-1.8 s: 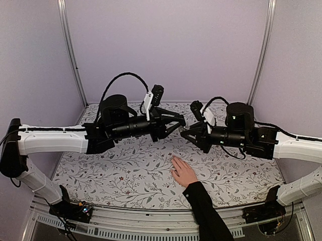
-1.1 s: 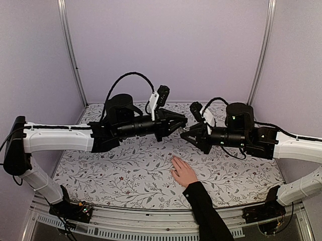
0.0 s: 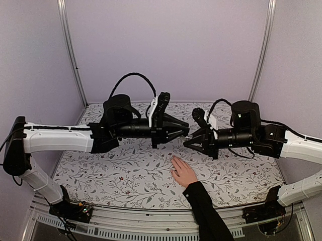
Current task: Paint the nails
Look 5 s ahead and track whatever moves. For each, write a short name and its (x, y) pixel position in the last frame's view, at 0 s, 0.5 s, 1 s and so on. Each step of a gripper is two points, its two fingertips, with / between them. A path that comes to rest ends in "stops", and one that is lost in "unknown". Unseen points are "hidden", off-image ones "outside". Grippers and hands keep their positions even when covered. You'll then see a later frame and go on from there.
clear nail polish bottle with black cap: (186, 136) (185, 145) (184, 151) (183, 154) (182, 147) (182, 133) (182, 124) (182, 120) (182, 120) (182, 120) (183, 123)
robot's left gripper: (188, 128)/(188, 131) (187, 139)/(186, 143) (187, 149)/(185, 153) (186, 148)/(184, 152) (184, 146)/(180, 153) (173, 136)/(171, 146) (171, 103)/(176, 110) (177, 109)/(182, 114) (181, 113)/(183, 115) (182, 113)/(183, 114) (184, 116)/(185, 118)
robot's right gripper: (184, 144)/(185, 140) (184, 154)/(183, 150) (184, 164)/(183, 160) (183, 164)/(182, 160) (182, 160)/(181, 156) (181, 131)/(182, 127) (181, 129)/(183, 126) (180, 127)/(182, 125) (180, 128)/(182, 126) (181, 127)/(183, 124) (182, 130)/(184, 127)

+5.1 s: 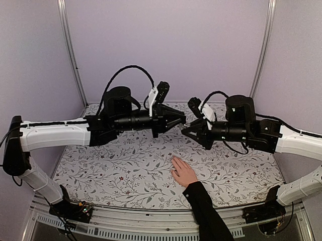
clear nail polish bottle with black cap: (184, 124) (185, 136) (186, 140) (185, 140) (184, 155) (183, 154) (181, 133) (180, 112) (181, 112) stops
robot's left gripper: (184, 117)/(185, 119) (186, 132)/(185, 135) (187, 131)/(186, 134) (187, 134)/(187, 137) (186, 151)/(183, 155) (183, 150)/(179, 156) (171, 146)/(166, 158) (160, 110)/(164, 119) (172, 101)/(178, 107) (178, 104)/(182, 107) (180, 108)/(182, 109)
robot's right gripper: (182, 131)/(184, 128) (183, 147)/(183, 143) (184, 145)/(184, 141) (185, 149)/(185, 145) (185, 166)/(183, 162) (183, 167)/(181, 163) (182, 146)/(180, 141) (178, 120)/(180, 117) (179, 120)/(181, 118) (179, 121)/(181, 118) (179, 123)/(181, 121)

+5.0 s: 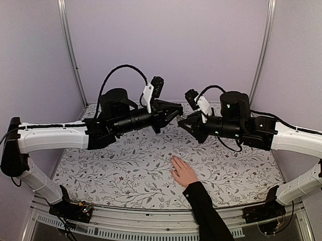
clear nail polish bottle with black cap: (181, 114) (182, 124) (183, 137) (181, 145) (180, 130) (179, 120) (179, 117) (179, 116) (179, 122) (179, 134) (178, 146)
robot's left gripper: (180, 108)/(182, 109) (183, 117)/(183, 120) (183, 131)/(182, 134) (182, 140)/(180, 144) (169, 123)/(165, 134) (167, 105)/(172, 114) (176, 102)/(182, 106) (180, 106)/(181, 108) (179, 107)/(180, 109) (180, 127)/(178, 130) (177, 135)/(175, 138)
robot's right gripper: (179, 123)/(181, 121) (180, 132)/(182, 129) (181, 147)/(181, 143) (181, 157)/(180, 153) (178, 143)/(177, 138) (176, 125)/(179, 123) (178, 123)/(181, 121) (178, 124)/(181, 122) (178, 129)/(179, 126) (179, 149)/(179, 145) (179, 158)/(178, 154)

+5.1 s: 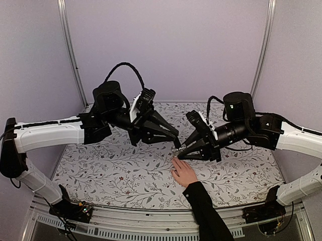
clear nail polish bottle with black cap: (178, 148) (178, 134) (179, 121) (179, 116) (179, 115) (179, 123) (179, 140) (179, 149) (182, 142) (180, 121) (185, 111)
robot's left gripper: (177, 133)/(174, 137) (163, 107)/(163, 120) (172, 111)/(176, 119) (176, 101)/(181, 106) (180, 106)/(183, 108) (180, 113)/(181, 116) (182, 132)/(180, 136) (182, 139)/(179, 143) (174, 122)/(169, 132) (160, 106)/(161, 117) (168, 104)/(174, 112)
robot's right gripper: (179, 157)/(177, 153) (175, 138)/(175, 134) (176, 124)/(178, 121) (177, 124)/(179, 121) (176, 123)/(178, 120) (176, 132)/(177, 128) (179, 152)/(177, 147) (180, 158)/(178, 154) (182, 152)/(179, 147) (177, 130)/(177, 125) (183, 118)/(186, 115)

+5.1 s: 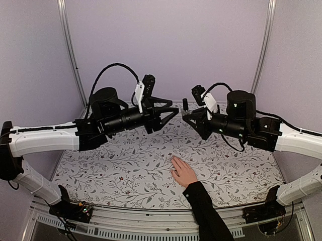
clear nail polish bottle with black cap: (186, 109) (187, 110) (186, 111) (185, 113) (182, 129) (182, 134) (182, 129) (181, 119) (181, 117) (181, 122) (181, 138)
robot's left gripper: (172, 103)/(178, 110) (181, 100)/(186, 104) (184, 102)/(186, 103) (184, 103)/(185, 104) (183, 119)/(182, 122) (179, 127)/(177, 131) (165, 100)/(165, 110) (177, 106)/(182, 113) (181, 108)/(183, 110) (182, 112)/(183, 115) (184, 130)/(182, 133)
robot's right gripper: (184, 117)/(187, 114) (185, 118)/(187, 115) (184, 119)/(187, 117) (182, 121)/(184, 118) (180, 139)/(180, 135) (181, 149)/(180, 145) (176, 132)/(177, 129) (179, 126)/(181, 123) (179, 125)/(182, 122) (179, 131)/(180, 128) (180, 150)/(179, 146)

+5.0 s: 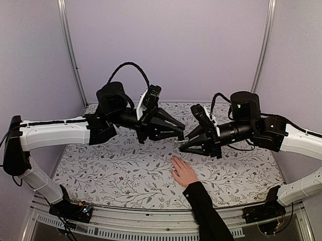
clear nail polish bottle with black cap: (181, 139) (181, 149) (181, 143) (183, 129) (187, 110) (188, 109) (184, 116) (185, 117) (183, 123) (181, 137) (181, 146)
robot's left gripper: (183, 129)/(182, 132) (183, 139)/(180, 142) (183, 129)/(177, 139) (163, 109)/(163, 119) (150, 98)/(155, 105) (167, 109)/(173, 116) (177, 101)/(183, 106) (186, 110)/(187, 111) (184, 116)/(185, 118) (184, 130)/(183, 133) (185, 141)/(184, 144)
robot's right gripper: (180, 149)/(179, 145) (181, 160)/(179, 156) (180, 153)/(179, 149) (180, 138)/(180, 134) (185, 116)/(187, 113) (187, 117)/(189, 114) (183, 124)/(185, 122) (183, 125)/(186, 123) (180, 131)/(182, 128) (179, 146)/(179, 142) (180, 156)/(179, 152)

